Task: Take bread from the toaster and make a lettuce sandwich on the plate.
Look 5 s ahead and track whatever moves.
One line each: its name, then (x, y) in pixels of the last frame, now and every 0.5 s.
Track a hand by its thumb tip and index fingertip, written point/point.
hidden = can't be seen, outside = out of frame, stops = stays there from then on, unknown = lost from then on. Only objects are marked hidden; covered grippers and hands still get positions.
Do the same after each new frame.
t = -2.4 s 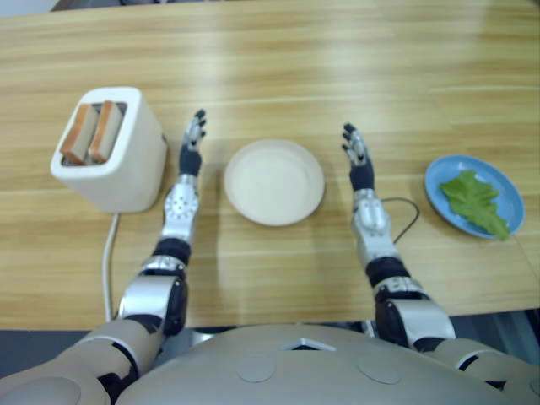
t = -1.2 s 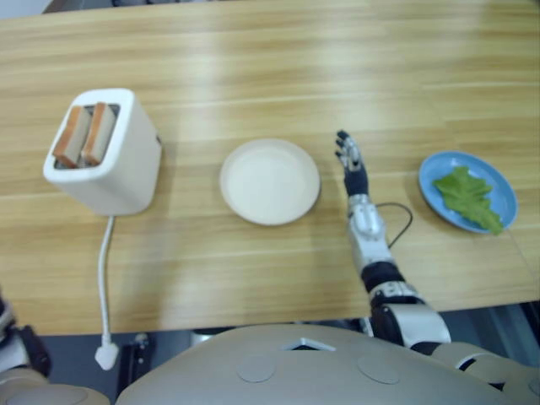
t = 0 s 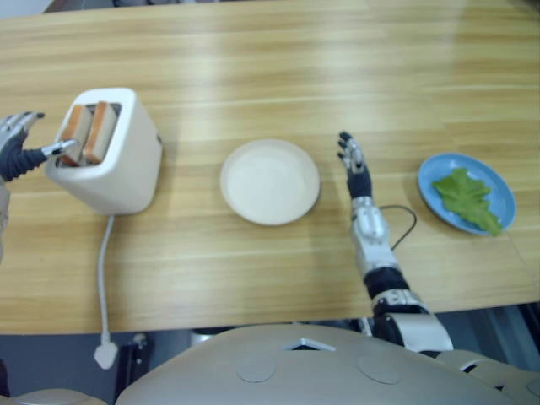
slice of bread: (83, 142) (83, 142) (82, 141) (82, 140) (83, 140) (78, 138) (77, 124) (21, 44) (213, 86) (263, 170) (267, 175)
left robot hand: (75, 143)/(43, 115) (80, 145)/(46, 115) (83, 147)/(45, 113) (77, 146)/(37, 110) (88, 145)/(59, 108) (78, 142)/(62, 115) (76, 123)/(65, 98) outside (183, 80)/(176, 52) (256, 156)/(260, 139) (257, 155)/(265, 126)
right robot hand: (350, 145)/(343, 133) (351, 148)/(344, 137) (352, 151)/(344, 139) (352, 150)/(344, 138) (352, 150)/(344, 139) (352, 152)/(345, 140) (353, 154)/(345, 142) (353, 156)/(345, 144) (350, 157)/(343, 145) (356, 156)/(348, 144) (358, 154)/(350, 142)

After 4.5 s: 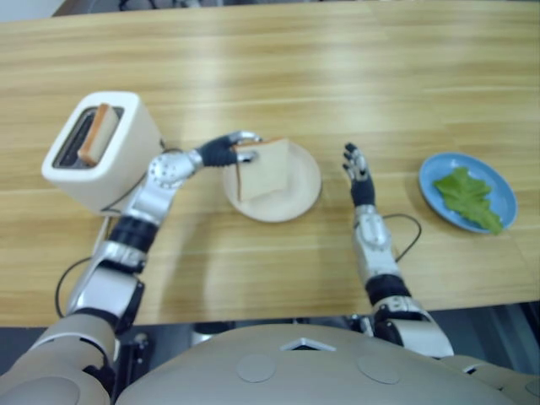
slice of bread: (263, 170) (267, 175) (270, 181) (273, 186) stops
green lettuce leaf: (468, 201) (468, 201) (468, 201) (468, 201) (468, 201) (468, 201) (473, 200) (477, 198) (470, 191) (414, 159) (358, 126)
blue plate: (468, 195) (468, 195) (468, 195) (468, 195) (468, 195) (468, 195) (473, 194) (479, 194) stops
left robot hand: (256, 156)/(260, 139) (257, 155)/(265, 126) (259, 154)/(270, 112) (253, 150)/(266, 104) (212, 138)/(223, 120) (202, 136)/(213, 126) (204, 139)/(216, 130) (206, 143)/(218, 134) stops
right robot hand: (356, 156)/(348, 144) (358, 154)/(350, 142) (360, 152)/(352, 140) (377, 152)/(374, 136) (450, 158)/(476, 127) (457, 191)/(489, 160) (465, 194)/(488, 167) (472, 197)/(486, 173) (467, 193)/(473, 172) (415, 163)/(418, 145) (363, 133)/(362, 117)

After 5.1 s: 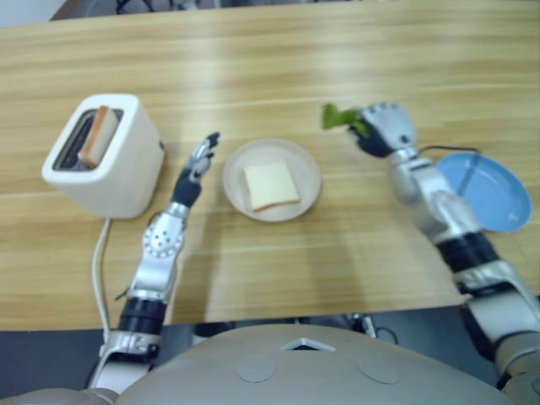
slice of bread: (102, 143) (102, 143) (102, 143) (102, 143) (102, 143) (102, 143) (102, 143) (96, 141) (88, 121) (88, 60) (196, 101)
green lettuce leaf: (347, 120) (288, 158) (273, 172) (274, 179) stops
left robot hand: (207, 143)/(219, 133) (204, 140)/(215, 130) (204, 140)/(215, 130) (205, 140)/(216, 130) (182, 135)/(182, 118) (144, 127)/(125, 99) (114, 137)/(78, 105) (112, 149)/(77, 123) (87, 118)/(72, 94) (57, 43)/(34, 29) (173, 81)/(159, 67)
right robot hand: (353, 127)/(351, 111) (294, 162)/(291, 149) (278, 175)/(275, 162) (264, 192)/(261, 162) (279, 191)/(281, 151) (318, 174)/(328, 134) (349, 159)/(365, 121) (349, 162)/(365, 124) (349, 165)/(364, 127) (350, 166)/(365, 130) (353, 163)/(370, 129)

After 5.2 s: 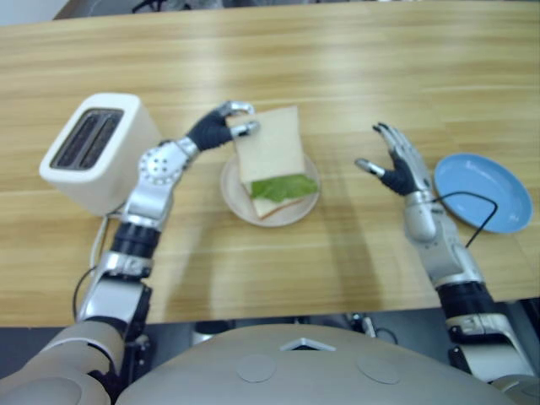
slice of bread: (268, 144) (278, 164) (280, 176) (277, 178) (274, 181) (271, 183) (270, 188) (270, 190) (273, 186) (273, 186) (272, 179)
green lettuce leaf: (276, 181) (281, 183) (282, 185) (281, 186) (280, 187) (279, 188) (277, 192) (276, 194) (278, 192) (278, 192) (277, 185)
left robot hand: (257, 126)/(252, 110) (271, 146)/(267, 134) (272, 160)/(268, 149) (268, 164)/(264, 151) (265, 167)/(260, 154) (263, 166)/(257, 149) (265, 150)/(259, 112) (259, 134)/(254, 81) (225, 138)/(226, 102) (212, 224)/(222, 217) (220, 265)/(228, 261)
right robot hand: (355, 161)/(373, 127) (357, 161)/(375, 127) (349, 165)/(365, 129) (320, 189)/(327, 150) (290, 213)/(289, 172) (266, 233)/(258, 190) (266, 240)/(257, 196) (269, 238)/(261, 185) (296, 213)/(291, 147) (332, 251)/(326, 242) (311, 276)/(303, 268)

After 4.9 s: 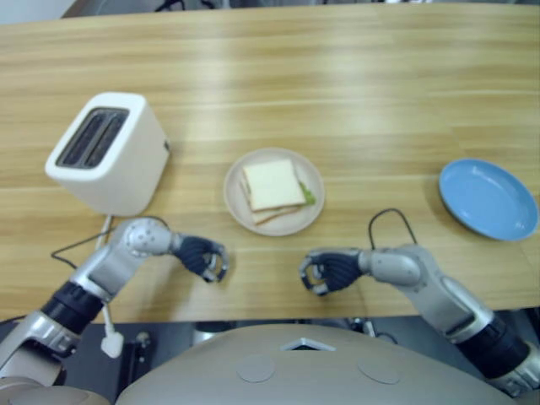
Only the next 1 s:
slice of bread: (270, 198) (266, 165) (270, 150)
slice of bread: (273, 186) (267, 154) (272, 140)
green lettuce leaf: (278, 192) (273, 158) (276, 146)
beige plate: (273, 193) (267, 160) (271, 147)
left robot hand: (215, 278)/(223, 275) (240, 210)/(248, 203) (250, 180)/(247, 163)
right robot hand: (314, 291)/(305, 283) (299, 216)/(293, 208) (289, 203)/(286, 174)

